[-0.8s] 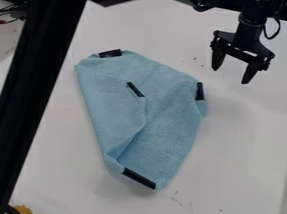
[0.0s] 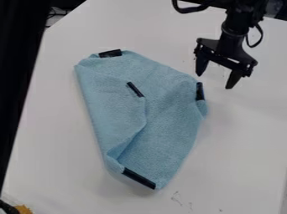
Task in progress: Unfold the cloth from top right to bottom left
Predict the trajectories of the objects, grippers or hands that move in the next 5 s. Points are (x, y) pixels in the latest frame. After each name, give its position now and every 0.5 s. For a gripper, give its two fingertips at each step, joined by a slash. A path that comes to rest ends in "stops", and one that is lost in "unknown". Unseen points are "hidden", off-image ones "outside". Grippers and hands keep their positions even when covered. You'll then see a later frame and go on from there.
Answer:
black robot gripper: (199, 76)/(228, 88) (161, 73)/(190, 81) (133, 76)/(163, 81) (118, 83)/(147, 88) (120, 87)/(139, 92) (122, 90)/(133, 94) (115, 86)/(139, 91) (109, 87)/(139, 93) (111, 86)/(141, 92) (115, 86)/(144, 90) (115, 92)/(140, 96)

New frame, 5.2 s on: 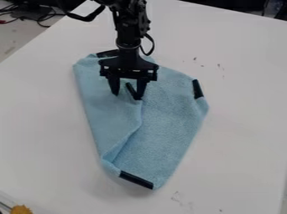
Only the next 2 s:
light blue cloth with black tape: (139, 114) (136, 113) (136, 112) (134, 111) (129, 107)
black robot gripper: (116, 95)/(139, 99) (123, 96)/(131, 99) (122, 89)/(128, 92) (111, 79)/(116, 80) (66, 88)/(72, 88)

